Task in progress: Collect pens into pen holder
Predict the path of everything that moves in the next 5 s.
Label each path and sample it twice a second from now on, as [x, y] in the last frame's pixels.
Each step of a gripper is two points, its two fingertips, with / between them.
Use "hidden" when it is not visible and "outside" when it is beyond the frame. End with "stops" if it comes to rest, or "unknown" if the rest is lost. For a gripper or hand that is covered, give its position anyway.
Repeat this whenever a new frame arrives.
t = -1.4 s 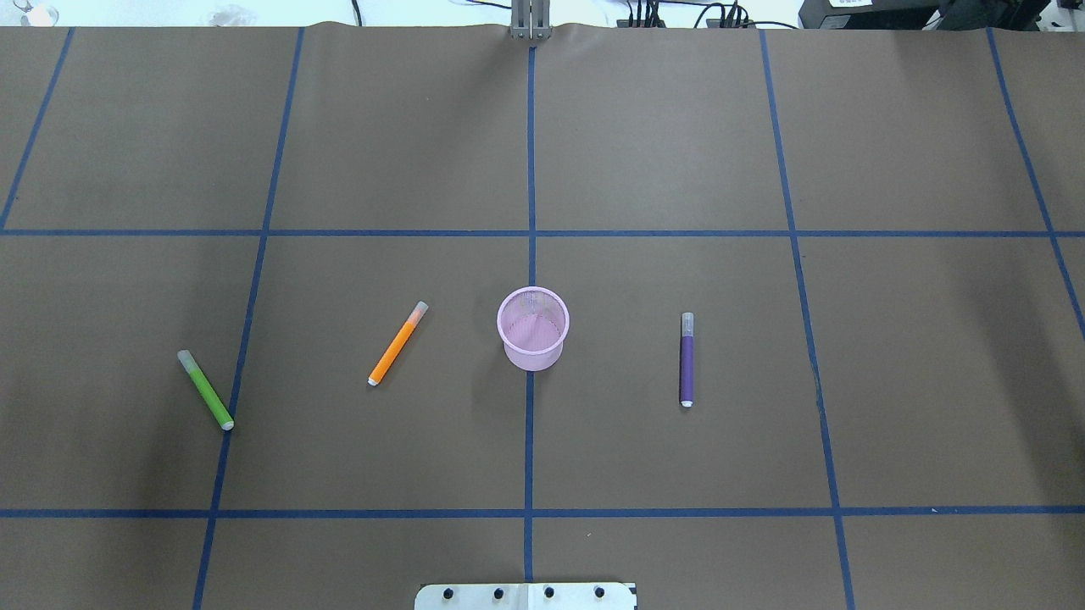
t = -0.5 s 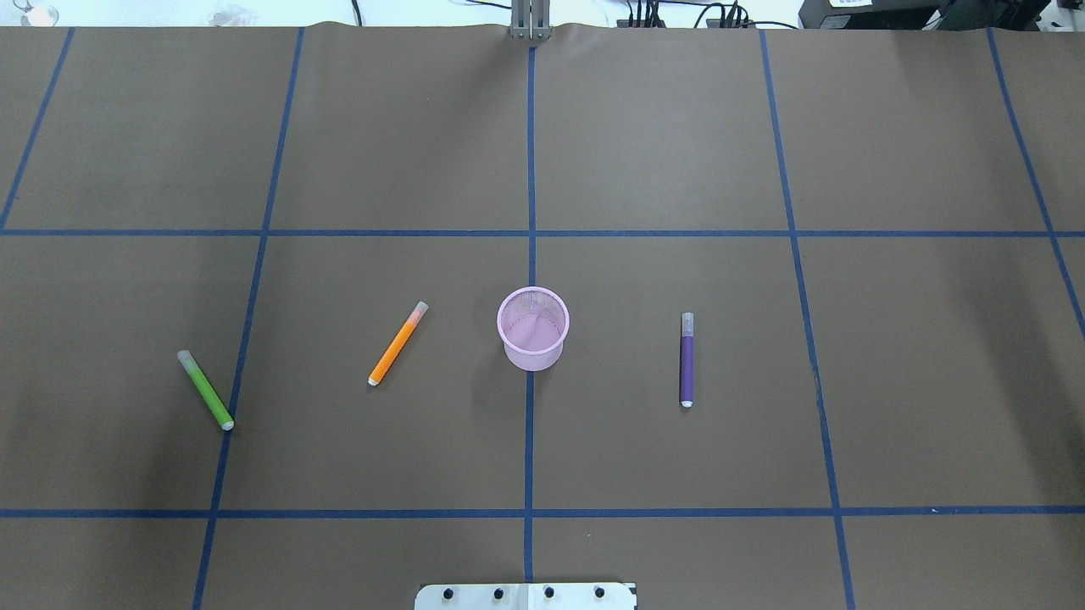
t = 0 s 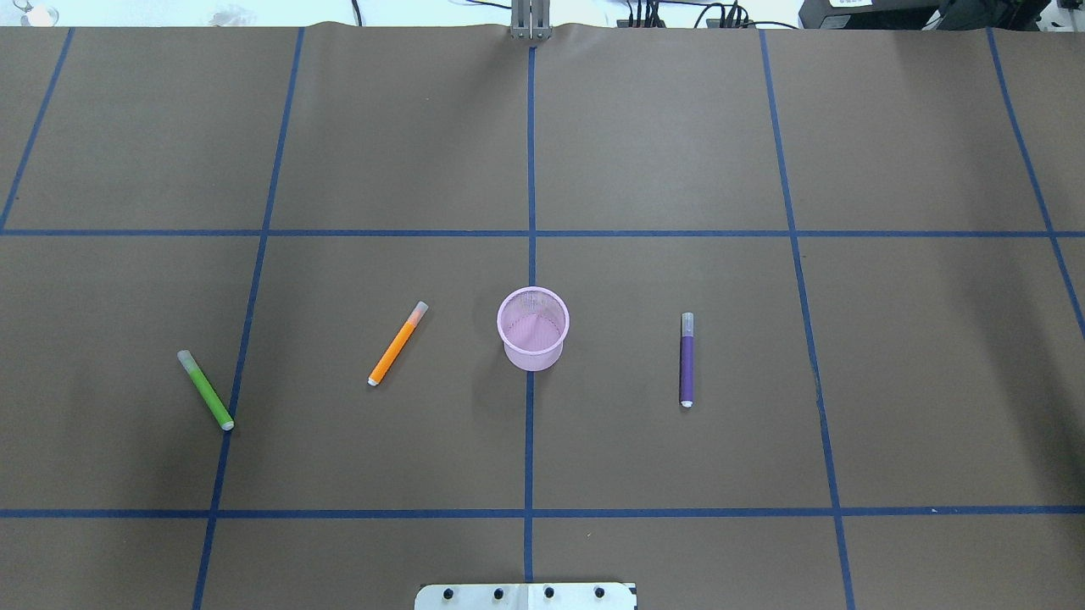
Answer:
robot's right gripper: outside outside outside outside outside outside outside outside outside outside [1030, 199]/[1040, 198]

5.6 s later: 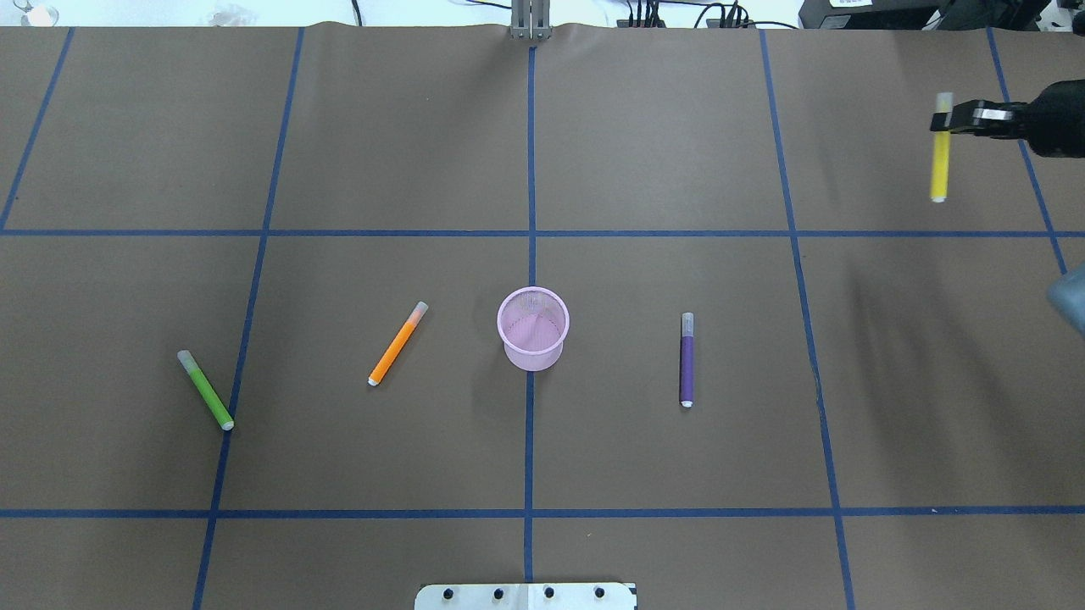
yellow pen: [941, 147] [749, 176] [595, 226] [561, 264] [534, 295] hidden [542, 319] stops
robot's left gripper: outside outside outside outside outside outside outside outside [6, 174]/[63, 180] [86, 280]/[150, 266] [123, 359]/[187, 328]
robot's right gripper: [905, 124]/[914, 126] [744, 145]/[755, 148] [593, 196]/[606, 199] [546, 230]/[558, 232] [534, 248]/[553, 251] [518, 235]/[585, 246] [583, 222]/[650, 230] [641, 250]/[707, 254] [706, 208]/[773, 211] [805, 150]/[874, 146] [877, 122]/[947, 116]

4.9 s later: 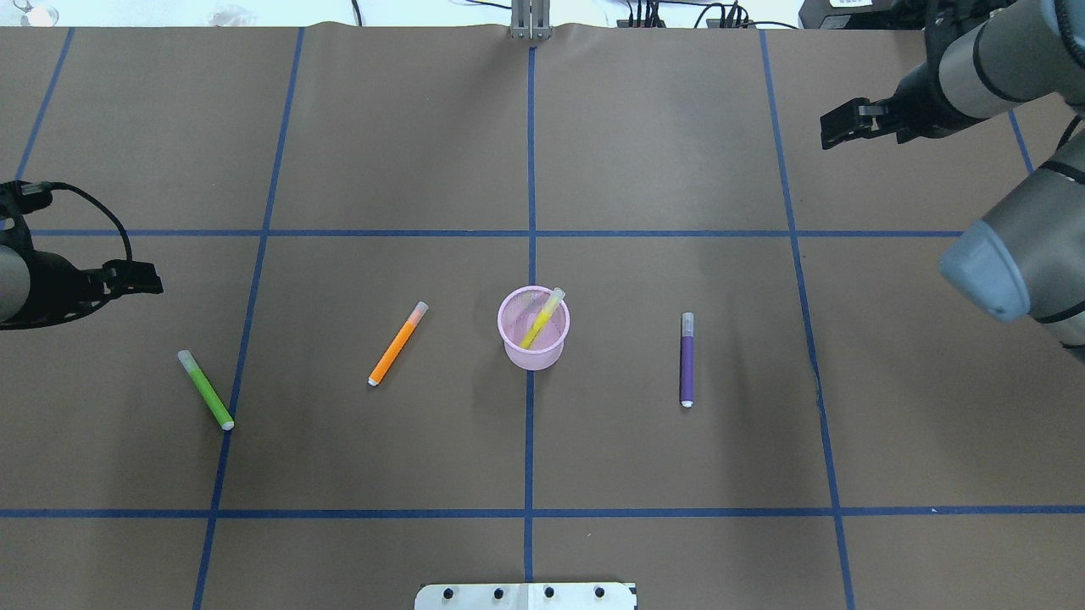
green pen: [205, 390] [207, 389] [210, 389] [212, 388] [222, 355] [244, 321] [360, 271] [468, 234] [540, 246] hidden hidden
robot's left gripper: [115, 346]/[180, 319] [142, 376]/[204, 343] [166, 385]/[221, 354] [199, 376]/[215, 367] [198, 372]/[209, 366] [227, 300]/[238, 296] [360, 219]/[373, 219] [475, 207]/[487, 212] [548, 223]/[559, 230] [566, 260]/[577, 268] [564, 263]/[582, 276]
robot's right gripper: [864, 126]/[933, 121] [905, 121]/[974, 113] [908, 120]/[977, 112] stops

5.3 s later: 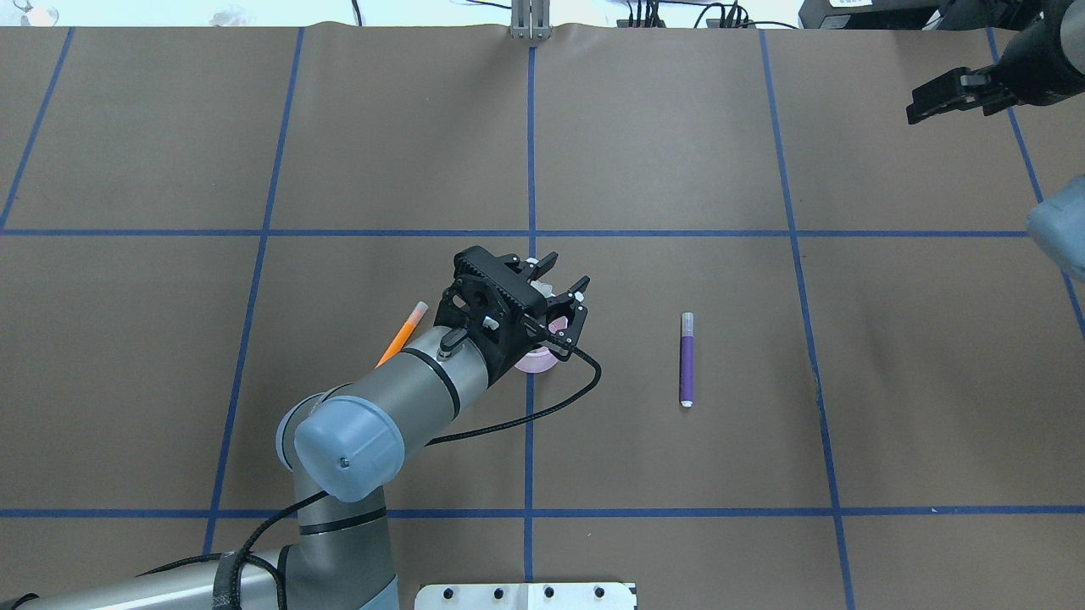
robot's left gripper: [558, 258]/[588, 281] [535, 240]/[599, 279] [482, 218]/[548, 244] [339, 190]/[412, 221] [311, 184]/[385, 217] [316, 183]/[390, 215] stops
robot's right gripper: [912, 116]/[982, 108] [897, 109]/[968, 108] [852, 124]/[922, 132] [776, 181]/[845, 191] [702, 267]/[768, 271] [677, 319]/[727, 319] [675, 326]/[715, 325] [664, 325]/[700, 325] [670, 327]/[701, 328] stops

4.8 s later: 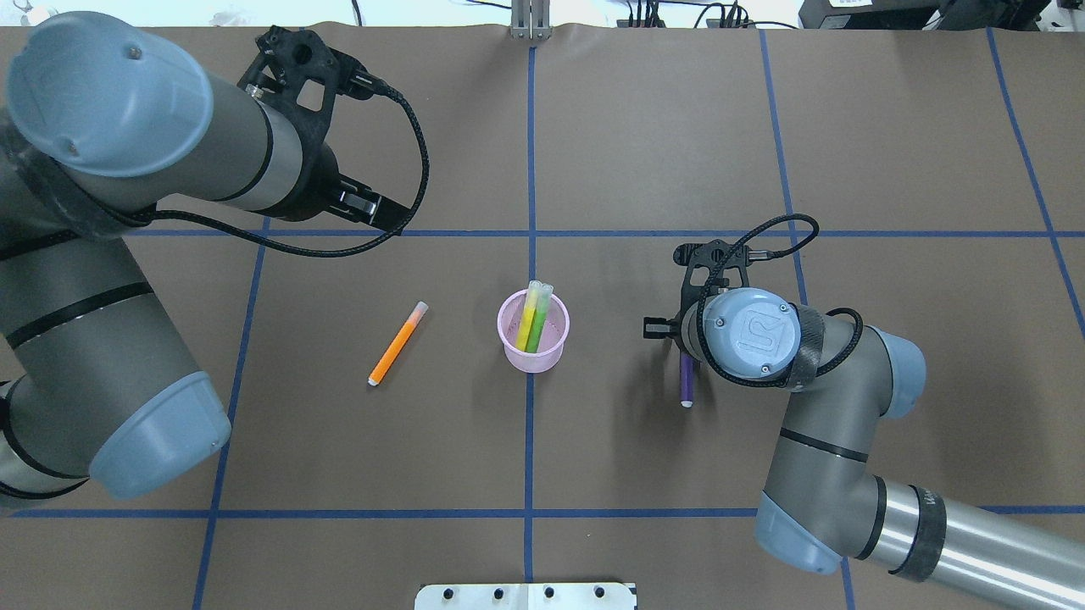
purple pen: [687, 359] [687, 359] [687, 359] [687, 359] [676, 331] [654, 273] [628, 238] [586, 252] [564, 276] [553, 300] [544, 319]
robot's right gripper: [672, 330]/[694, 331] [674, 332]/[699, 332] [676, 333]/[697, 334] [676, 335]/[697, 336] [674, 330]/[686, 331] [655, 261]/[667, 264] [639, 201]/[651, 207] [592, 212]/[604, 218] [569, 254]/[581, 259] [554, 260]/[591, 274] [560, 223]/[624, 251]

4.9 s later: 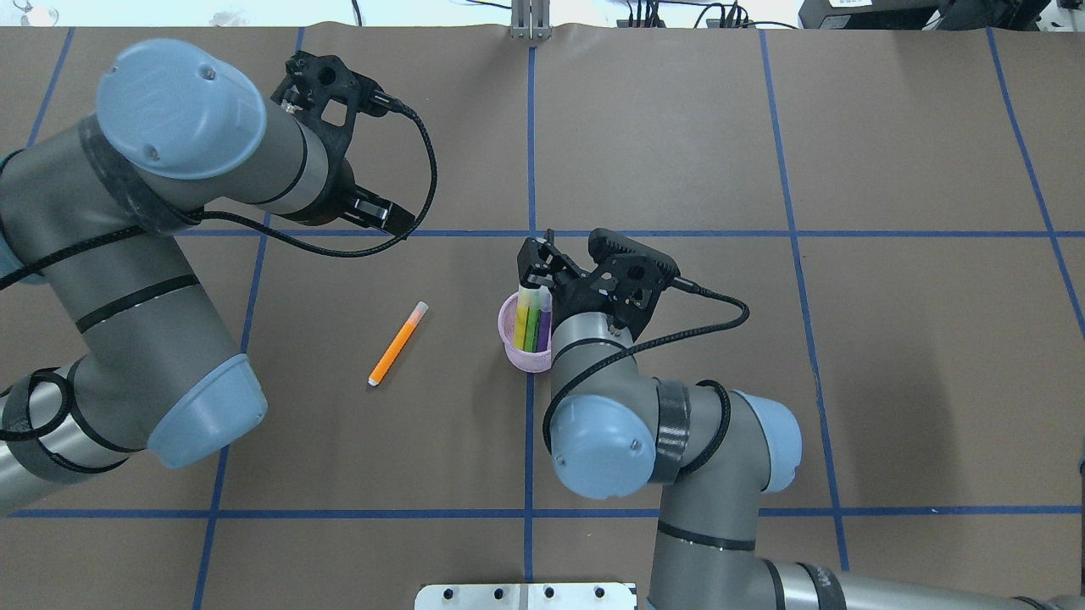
orange pen: [397, 344] [397, 344] [397, 344] [397, 344] [397, 344] [397, 344] [397, 344] [403, 348] [414, 342] [465, 305] [513, 266]
robot's left gripper: [328, 197]/[397, 227] [354, 240]/[419, 268] [382, 267]/[441, 292] [403, 303]/[451, 323] [411, 317]/[442, 330] [409, 319]/[437, 331] [407, 322]/[431, 332] [407, 324]/[428, 333] [419, 321]/[428, 325] [470, 290]/[480, 295] [522, 233]/[532, 239]
robot's right gripper: [551, 235]/[615, 262] [609, 180]/[673, 206] [698, 161]/[767, 172] [781, 152]/[852, 152] [821, 151]/[892, 147] [824, 152]/[895, 147] [826, 153]/[897, 149] [827, 153]/[898, 148] [826, 151]/[898, 147] [847, 140]/[919, 134] [880, 124]/[953, 115]

